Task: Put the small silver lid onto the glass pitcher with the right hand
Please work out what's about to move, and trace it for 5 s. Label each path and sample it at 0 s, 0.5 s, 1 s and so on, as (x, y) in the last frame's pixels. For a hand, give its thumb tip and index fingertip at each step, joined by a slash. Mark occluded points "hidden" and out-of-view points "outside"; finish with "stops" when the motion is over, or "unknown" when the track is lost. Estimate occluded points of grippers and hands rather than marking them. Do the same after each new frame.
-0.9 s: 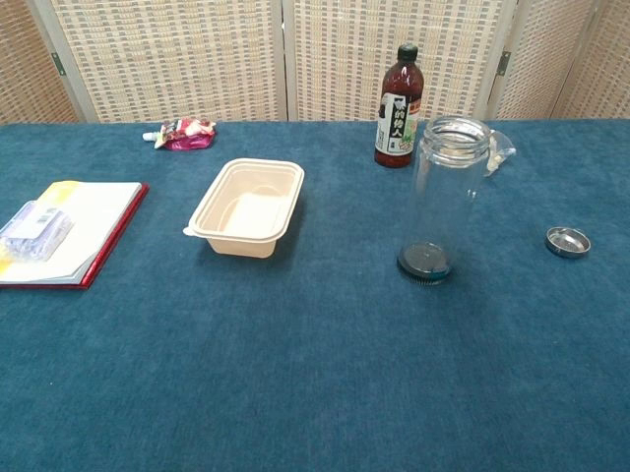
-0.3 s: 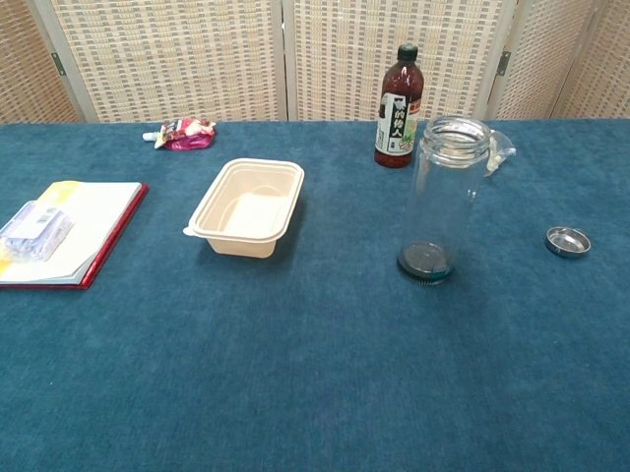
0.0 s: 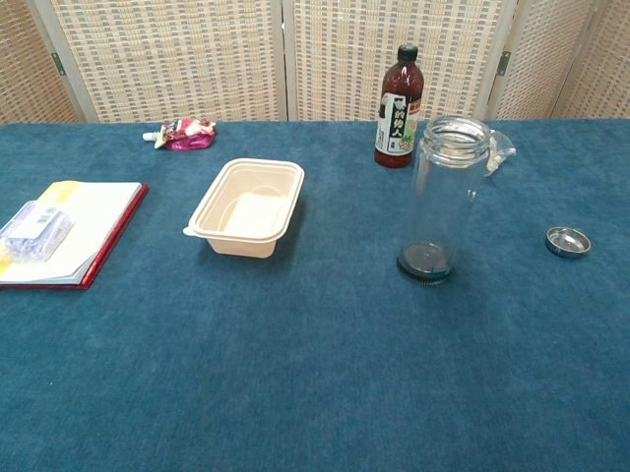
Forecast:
small silver lid: (568, 242) (568, 242) (568, 242) (568, 242) (568, 242) (567, 242) (566, 230) (563, 202) (549, 137) (512, 101) (472, 112)
right robot hand: outside outside (628, 203)/(614, 193) (615, 220)/(594, 211) (594, 230)/(573, 225) (581, 238)/(567, 239) (574, 226)/(565, 233) (571, 195)/(564, 205) (560, 125)/(552, 138) (523, 86)/(514, 101) (480, 96)/(473, 112)

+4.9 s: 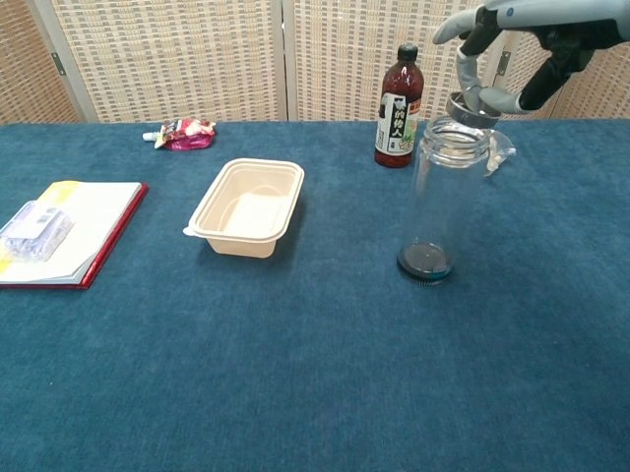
small silver lid: (474, 110) (465, 121) (461, 126) (458, 134) stops
right robot hand: (482, 93)/(474, 110) (473, 106)/(466, 122) (477, 113)/(472, 129) (494, 116)/(466, 108) (549, 97)/(500, 72) (562, 109)/(501, 75) (517, 156)/(459, 120) (517, 164)/(460, 128) (527, 168)/(469, 133) (526, 158)/(467, 121) (570, 125)/(500, 57)

